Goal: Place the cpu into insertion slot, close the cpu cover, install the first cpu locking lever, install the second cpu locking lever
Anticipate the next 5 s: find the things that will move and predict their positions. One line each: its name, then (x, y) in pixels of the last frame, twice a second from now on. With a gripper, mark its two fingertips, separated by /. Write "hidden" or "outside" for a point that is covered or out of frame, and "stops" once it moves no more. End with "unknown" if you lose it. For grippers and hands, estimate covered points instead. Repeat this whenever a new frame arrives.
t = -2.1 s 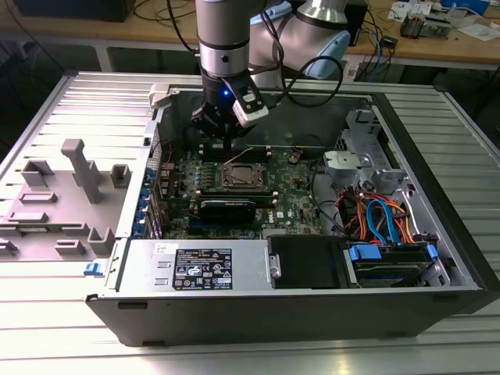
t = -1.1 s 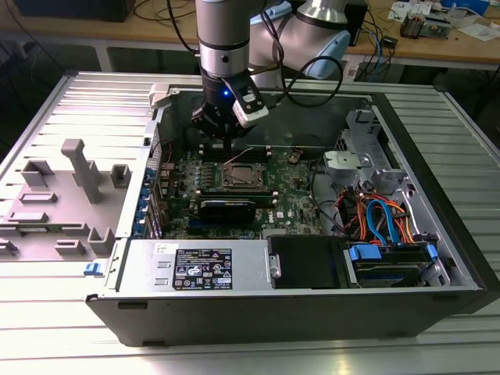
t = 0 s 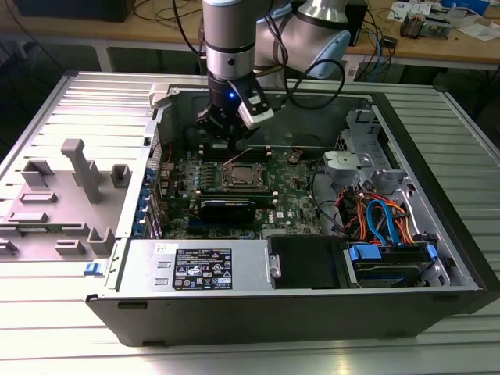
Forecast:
gripper: (232, 153)/(232, 153) (233, 152)/(233, 152) (234, 152)/(233, 152) (242, 151)/(242, 151) (243, 152)/(243, 152) (244, 153)/(243, 153) (246, 154)/(245, 154) (247, 155)/(247, 155) (247, 157)/(247, 157) stops

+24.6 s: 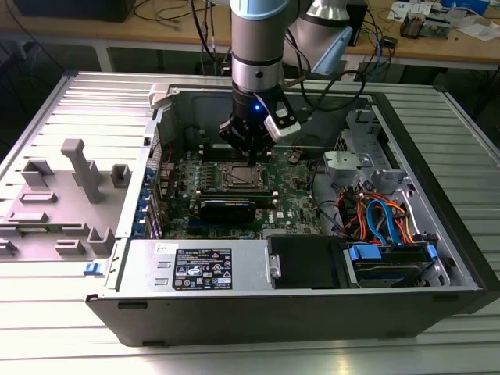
gripper: (252, 163)/(252, 163) (252, 166)/(252, 167) (252, 167)/(252, 167) (252, 165)/(252, 165) (252, 170)/(252, 170) (253, 175)/(253, 175) (253, 175)/(253, 175) (253, 175)/(253, 175) (253, 174)/(253, 174) (252, 175)/(252, 175) (249, 177)/(249, 177)

